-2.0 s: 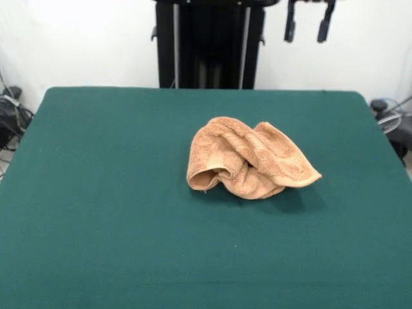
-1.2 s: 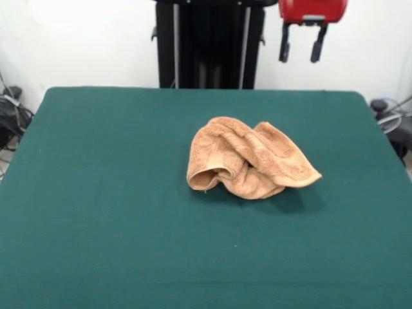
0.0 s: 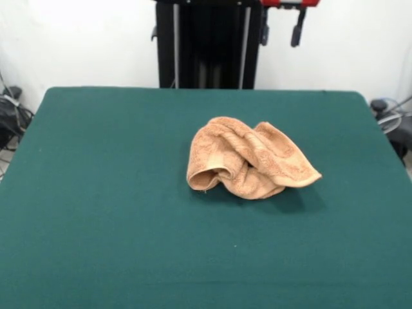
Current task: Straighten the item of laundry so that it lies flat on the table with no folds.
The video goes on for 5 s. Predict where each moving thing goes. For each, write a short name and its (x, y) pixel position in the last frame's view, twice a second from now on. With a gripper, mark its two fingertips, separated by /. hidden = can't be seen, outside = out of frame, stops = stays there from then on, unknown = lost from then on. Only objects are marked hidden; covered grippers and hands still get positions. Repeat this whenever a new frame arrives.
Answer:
gripper: (295, 45)/(272, 45) (310, 39)/(287, 39) (287, 40)/(263, 39) (265, 55)/(243, 53) (262, 72)/(241, 71) (266, 71)/(245, 70) (270, 51)/(250, 51) (270, 39)/(251, 38) (268, 36)/(249, 36) (268, 38)/(248, 38) (270, 53)/(250, 53)

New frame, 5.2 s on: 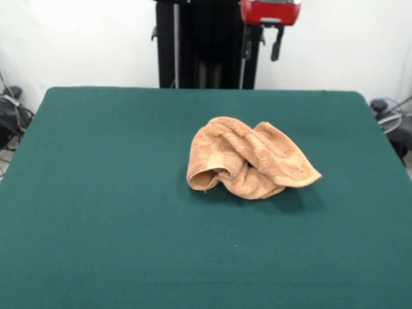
gripper: (275, 61)/(254, 60) (281, 74)/(260, 73) (271, 89)/(249, 88) (259, 104)/(236, 102) (258, 110)/(235, 108) (270, 112)/(246, 111) (278, 111)/(255, 110) (267, 112)/(243, 110) (261, 116)/(237, 114) (267, 125)/(244, 123) (279, 127)/(256, 125)

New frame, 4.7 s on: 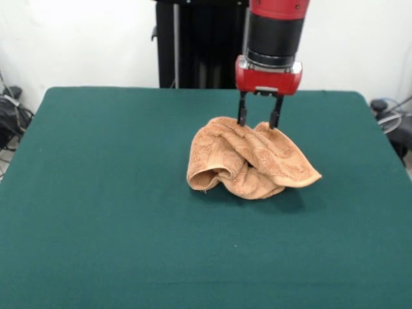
gripper: (269, 127)/(246, 125) (282, 126)/(259, 123) (279, 125)/(256, 122) (260, 129)/(237, 126) (257, 130)/(234, 126) (258, 129)/(235, 125) (263, 119)/(240, 116) (264, 125)/(239, 121) (260, 140)/(234, 137) (255, 151)/(229, 147) (255, 152)/(229, 148)

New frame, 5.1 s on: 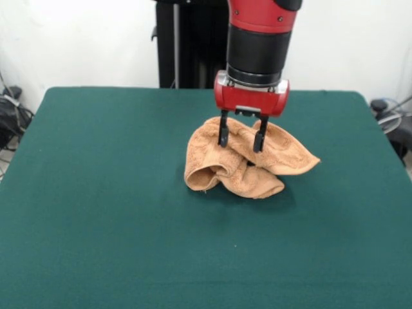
gripper: (255, 152)/(229, 148) (261, 145)/(235, 141) (266, 141)/(239, 137) (271, 140)/(244, 137) (274, 141)/(247, 138) (274, 141)/(248, 138) (274, 142)/(248, 139) (273, 145)/(247, 142) (270, 143)/(243, 139) (269, 145)/(243, 142) (278, 152)/(253, 149)

